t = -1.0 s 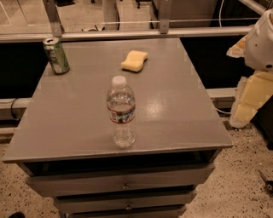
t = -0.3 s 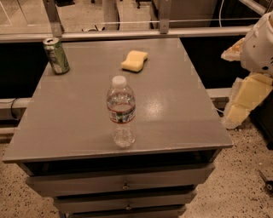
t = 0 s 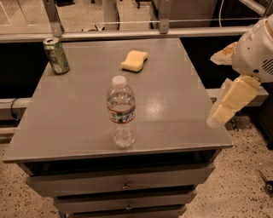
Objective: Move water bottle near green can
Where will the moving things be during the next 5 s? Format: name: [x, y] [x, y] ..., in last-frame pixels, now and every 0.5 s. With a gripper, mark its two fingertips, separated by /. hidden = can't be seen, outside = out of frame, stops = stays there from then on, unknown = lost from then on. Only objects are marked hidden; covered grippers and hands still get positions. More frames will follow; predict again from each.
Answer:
clear plastic water bottle: [122, 112] [122, 112] [122, 112] [119, 112] [111, 113] [108, 109] [118, 97] [137, 76] [144, 69] [134, 62] [121, 48]
white gripper with yellow fingers: [212, 123]/[211, 59] [176, 129]/[180, 64] [136, 138]/[144, 70] [110, 144]/[122, 79] [93, 147]/[110, 92] [102, 126]/[108, 98] [118, 107]/[121, 89] [136, 85]/[139, 70] [142, 77]/[145, 63] [132, 72]/[136, 58] [119, 60]/[124, 46]

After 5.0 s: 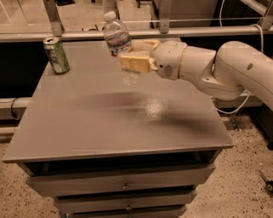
clear plastic water bottle: [121, 48] [109, 46] [95, 43] [84, 45] [76, 45] [70, 45] [68, 46] [69, 49] stops
white gripper with yellow fingers: [119, 60]/[124, 46] [107, 56]/[113, 43] [92, 52]/[98, 40] [81, 54]/[87, 43] [73, 54]/[79, 43] [67, 53]/[74, 42] [65, 54]/[72, 44] [65, 56]/[72, 46] [67, 58]/[74, 48] [73, 63]/[87, 44] [79, 68]/[100, 39]

